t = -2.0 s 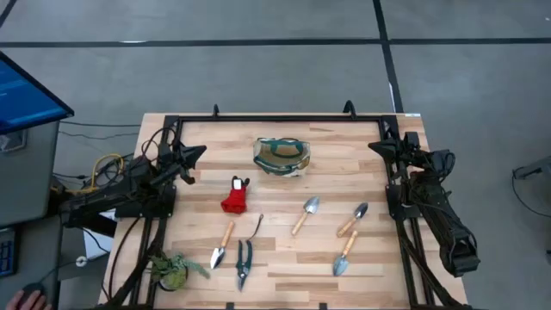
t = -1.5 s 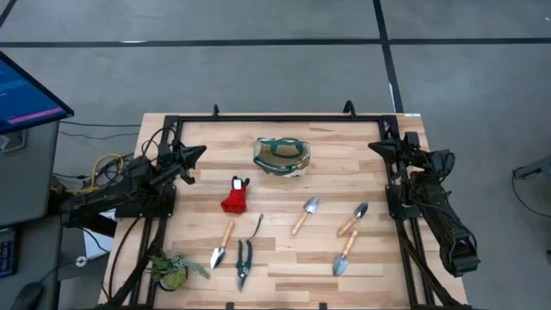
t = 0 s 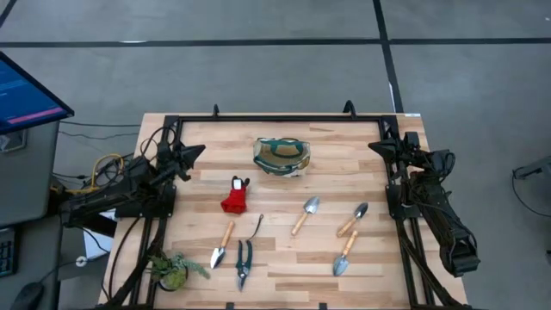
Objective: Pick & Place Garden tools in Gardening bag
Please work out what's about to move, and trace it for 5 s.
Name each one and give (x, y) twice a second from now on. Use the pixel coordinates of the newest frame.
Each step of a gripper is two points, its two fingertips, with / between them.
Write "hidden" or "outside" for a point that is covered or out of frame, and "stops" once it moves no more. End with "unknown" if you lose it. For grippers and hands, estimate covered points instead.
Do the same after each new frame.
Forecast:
red and black gardening glove: (235, 196) (235, 196) (235, 196) (235, 196) (235, 196) (236, 197) (240, 190) (254, 129) (273, 133) (289, 151) (287, 156)
robot's left gripper: (206, 146)/(206, 146) (197, 144)/(194, 146) (234, 147)/(235, 152) (235, 183)/(243, 188) (230, 189)/(240, 194) (235, 193)/(245, 198) (243, 185)/(244, 185) (252, 116)/(253, 117) (287, 137)/(288, 138) (289, 144)/(290, 149) (286, 141)/(289, 158)

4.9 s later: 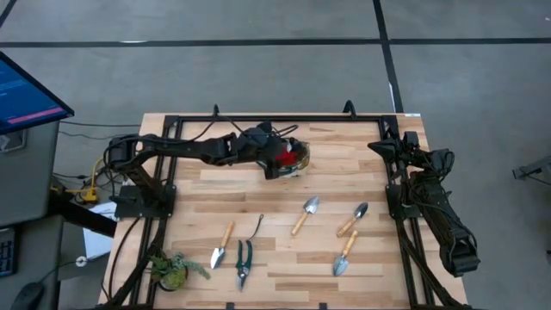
robot's left gripper: (287, 141)/(290, 157) (263, 129)/(269, 146) (228, 194)/(235, 207) (222, 219)/(233, 230) (220, 226)/(232, 236) (221, 232)/(229, 238) (232, 211)/(234, 212) (240, 140)/(242, 141) (257, 151)/(259, 152) (259, 145)/(260, 146) (263, 139)/(265, 139)

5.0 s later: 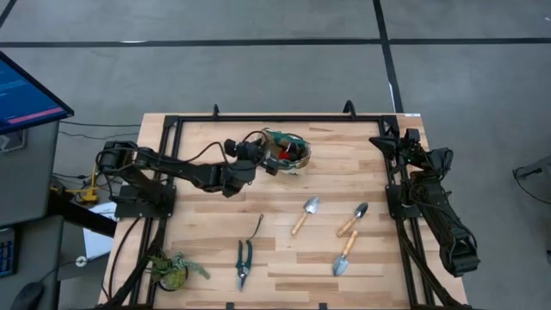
robot's left gripper: (263, 139)/(265, 139) (266, 137)/(268, 138) (263, 142)/(265, 143) (260, 142)/(262, 143) (264, 141)/(270, 148) (251, 125)/(262, 136) (213, 122)/(216, 132) (195, 140)/(195, 140) (178, 141)/(178, 141) (176, 146)/(176, 146) (189, 159)/(189, 159)
robot's right gripper: (369, 138)/(369, 138) (369, 138)/(369, 138) (369, 138)/(369, 138) (369, 138)/(369, 138) (369, 138)/(369, 138) (369, 138)/(369, 138) (377, 124)/(377, 124) (380, 120)/(380, 120) (372, 123)/(372, 123) (339, 155)/(339, 155) (307, 201)/(306, 199)

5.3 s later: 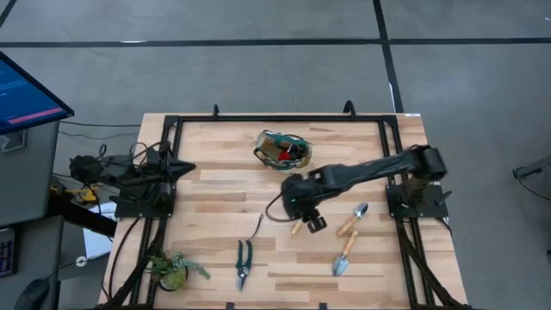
wooden-handled silver trowel: (306, 215) hidden hidden (301, 214) (292, 180) (284, 155) (282, 154) (280, 158) (280, 155) (279, 156) (277, 161)
robot's left gripper: (197, 165)/(197, 165) (205, 171)/(205, 171) (211, 176)/(211, 176) stops
robot's right gripper: (298, 218)/(292, 208) (299, 226)/(293, 217) (300, 230)/(293, 222) (294, 227)/(293, 224) (269, 192)/(269, 188) (279, 141)/(281, 138) (267, 150)/(270, 148) (276, 147)/(279, 145) (279, 139)/(282, 138) (277, 145)/(280, 144) (273, 144)/(287, 139)

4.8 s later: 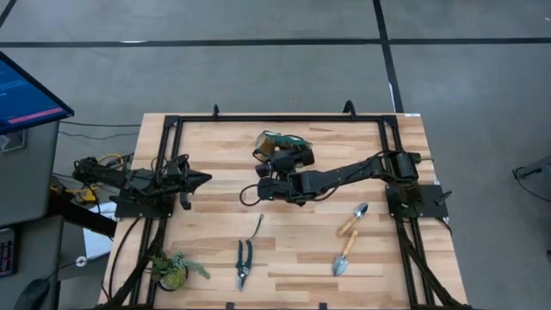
red and black gardening glove: hidden hidden (288, 154) (285, 162) hidden hidden hidden hidden (285, 180) (284, 173) (280, 168)
green and beige gardening bag: (283, 152) (282, 152) (282, 152) (277, 158) (275, 172) (275, 173) (275, 173) (275, 173) (278, 174) (276, 170) (273, 163)
wooden-handled pointed trowel: (265, 162) (264, 162) (264, 163) (259, 174) (262, 191) (262, 192) (262, 192) (262, 192) (263, 192) (261, 185) (257, 175)
wooden-handled silver trowel: (278, 158) (275, 164) (273, 166) (269, 177) (276, 190) (279, 193) (279, 193) (279, 193) (280, 195) (275, 192) (267, 184)
robot's left gripper: (212, 176)/(212, 176) (212, 176)/(212, 176) (212, 175)/(212, 175) (211, 173)/(211, 173) (211, 169)/(211, 169) (223, 173)/(223, 173) (228, 172)/(229, 174) (229, 177)/(231, 180) stops
robot's right gripper: (273, 145)/(285, 141) (276, 138)/(291, 131) (315, 133)/(323, 124) (302, 149)/(303, 148) (297, 152)/(297, 151) (290, 159)/(290, 159) (272, 190)/(270, 174) (268, 178)/(264, 163) (274, 164)/(274, 163) (271, 158)/(271, 158) (275, 145)/(275, 145)

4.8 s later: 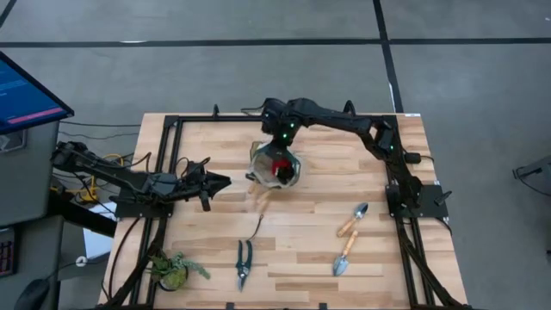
red and black gardening glove: (282, 170) (277, 165) (272, 160) (270, 157) stops
green and beige gardening bag: (275, 165) (270, 159) (265, 153) (262, 150) stops
wooden-handled pointed trowel: (259, 178) (254, 170) (249, 161) (246, 155) stops
wooden-handled silver trowel: (269, 187) (264, 179) (259, 170) (256, 165) stops
robot's left gripper: (230, 178)/(231, 181) (230, 178)/(231, 181) (227, 170)/(229, 173) (226, 168)/(228, 170) (226, 166)/(227, 169) (226, 166)/(227, 168) (226, 166)/(227, 168) (226, 167)/(227, 169) (227, 169)/(229, 172) (227, 169)/(228, 171) (225, 163)/(226, 164)
robot's right gripper: (274, 151)/(274, 151) (275, 142)/(275, 142) (270, 145)/(270, 145) (262, 137)/(262, 137) (268, 143)/(269, 143) (270, 140)/(275, 139) (285, 131)/(293, 129) (303, 132)/(309, 124) (335, 177)/(341, 169) (345, 194)/(353, 186) (357, 200)/(368, 197)

